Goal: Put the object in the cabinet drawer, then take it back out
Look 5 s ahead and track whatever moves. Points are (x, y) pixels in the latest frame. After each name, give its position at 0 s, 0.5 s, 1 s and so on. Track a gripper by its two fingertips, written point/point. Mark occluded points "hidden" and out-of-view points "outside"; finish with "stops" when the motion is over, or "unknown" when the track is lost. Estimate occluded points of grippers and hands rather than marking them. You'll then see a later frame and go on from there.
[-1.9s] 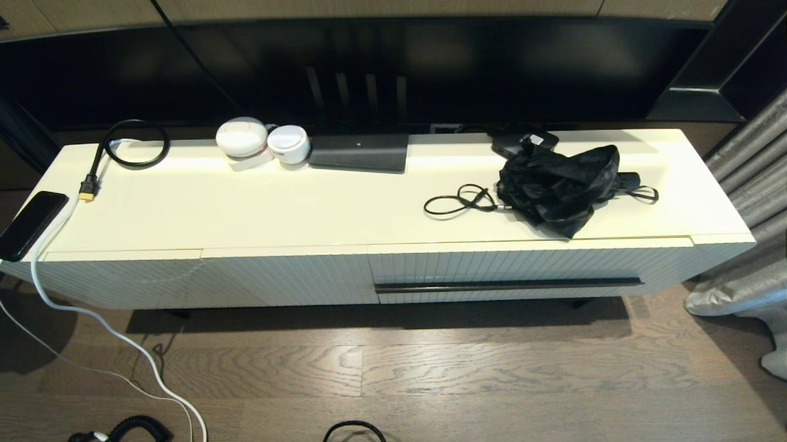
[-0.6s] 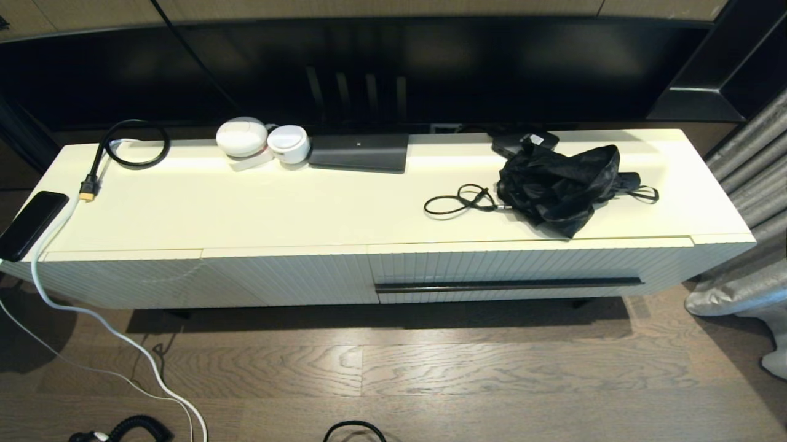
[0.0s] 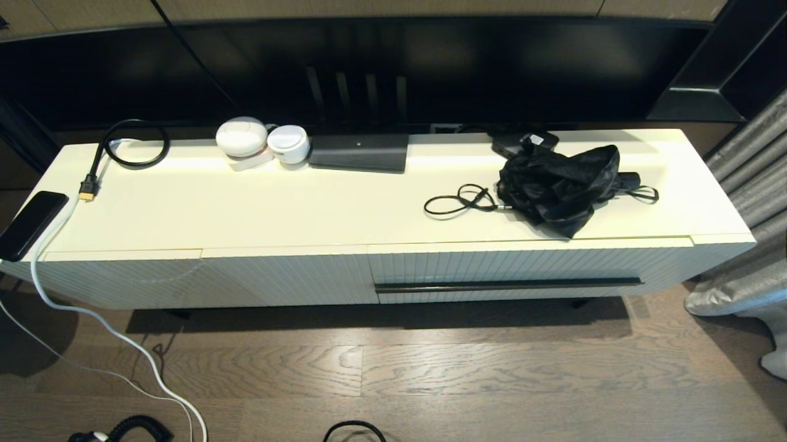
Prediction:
robot's right gripper: outside outside (704, 330)/(704, 328) (625, 327)/(625, 325) (582, 322)/(582, 321) (562, 321)/(562, 320) (553, 322)/(553, 321) (547, 331)/(547, 329) (551, 353)/(551, 351) (559, 350)/(554, 325) (566, 371)/(556, 322)

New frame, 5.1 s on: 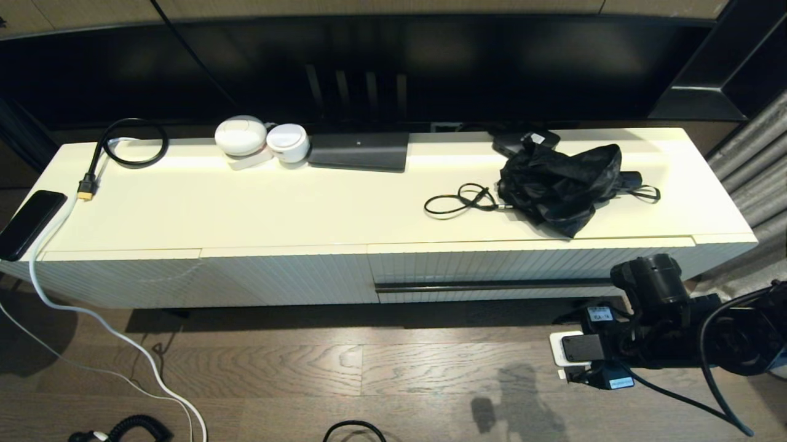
cream drawer with black handle: (521, 263) (521, 263) (521, 263) (521, 263) (521, 263) (521, 263) (521, 263) (523, 268) (525, 273) (527, 277) (528, 280)
robot's right gripper: (565, 372)/(554, 322) (551, 362)/(542, 309) (543, 352)/(536, 300) (536, 341)/(531, 291) (531, 332)/(528, 283) (528, 326)/(525, 279) (528, 330)/(525, 282) (534, 346)/(529, 296) (539, 363)/(533, 312) (549, 383)/(540, 329) (569, 382)/(559, 321)

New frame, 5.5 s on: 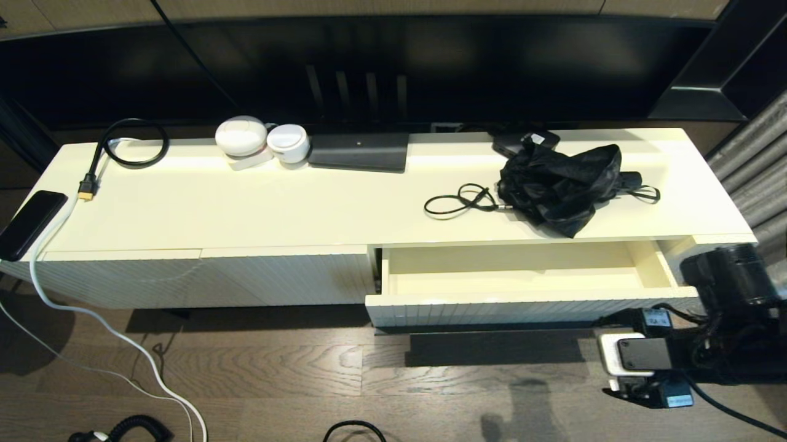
cream drawer with black handle: (529, 284) (529, 284) (529, 284) (529, 284) (529, 284) (529, 284) (530, 288) (533, 294) (535, 303) (538, 310) (539, 312)
robot's right gripper: (605, 391)/(592, 328) (617, 327)/(617, 325) (567, 287)/(567, 285) (537, 274)/(537, 273) (536, 270)/(535, 269) (542, 283)/(542, 282) (547, 297)/(547, 296) (555, 319)/(554, 318) (564, 341)/(563, 340) (570, 361)/(569, 360) (569, 359)/(569, 358)

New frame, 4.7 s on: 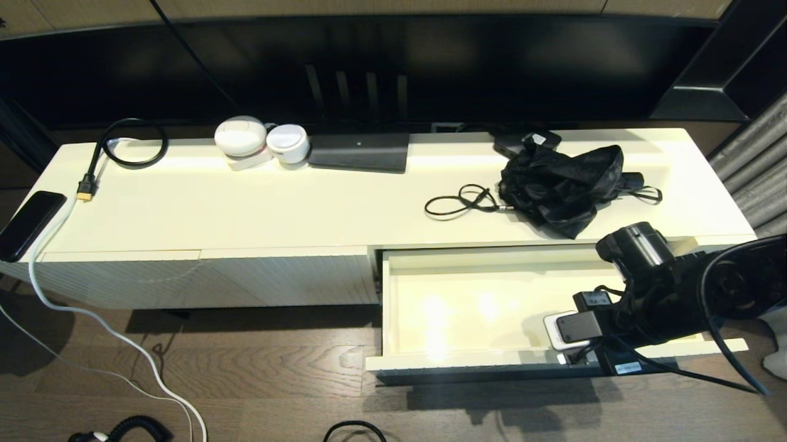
robot's right gripper: (569, 360)/(569, 359) (573, 351)/(572, 350) (598, 299)/(598, 298) (633, 248)/(633, 247) (621, 229)/(620, 187) (586, 207)/(587, 154) (565, 200)/(568, 146) (552, 195)/(558, 142) (549, 196)/(554, 144) (548, 191)/(552, 154) (555, 182)/(558, 163)

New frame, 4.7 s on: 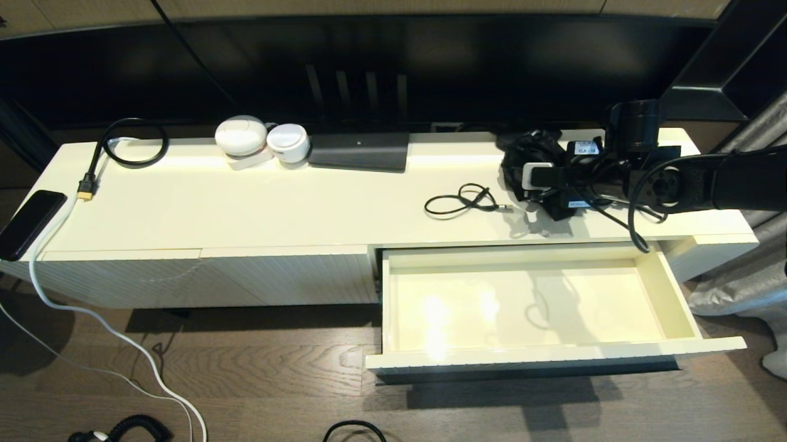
black folded umbrella: (563, 177) (567, 176) (590, 169) (594, 189) (580, 229) (562, 274) (539, 296) (524, 294) stops
robot's right gripper: (552, 185)/(556, 160) (558, 181)/(560, 163) (583, 170)/(586, 153) (593, 196)/(596, 176) (594, 263)/(595, 243) (566, 292)/(566, 274) (530, 296)/(529, 281) (516, 293)/(514, 279) (516, 292)/(514, 278) (519, 293)/(517, 280) (519, 297)/(515, 270)

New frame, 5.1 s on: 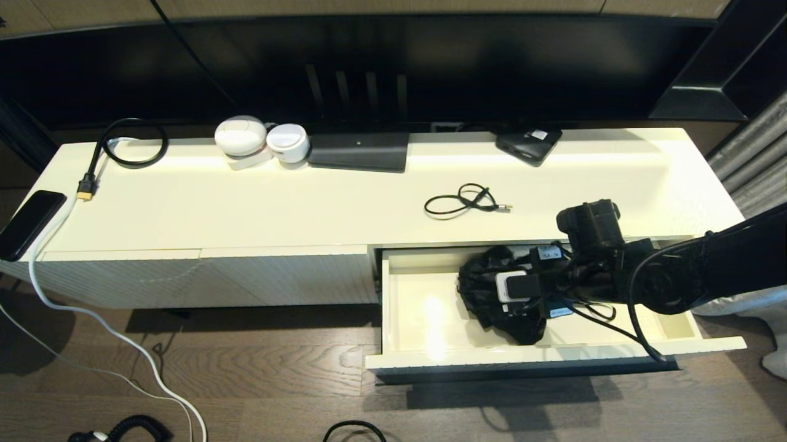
robot's right gripper: (519, 298)/(515, 264) (528, 291)/(523, 241) (543, 269)/(547, 206) (526, 230)/(553, 165) (476, 209)/(517, 161) (467, 220)/(511, 183) (472, 225)/(516, 191) (468, 214)/(513, 185) (461, 210)/(508, 186) (458, 213)/(504, 190) (463, 211)/(497, 194)

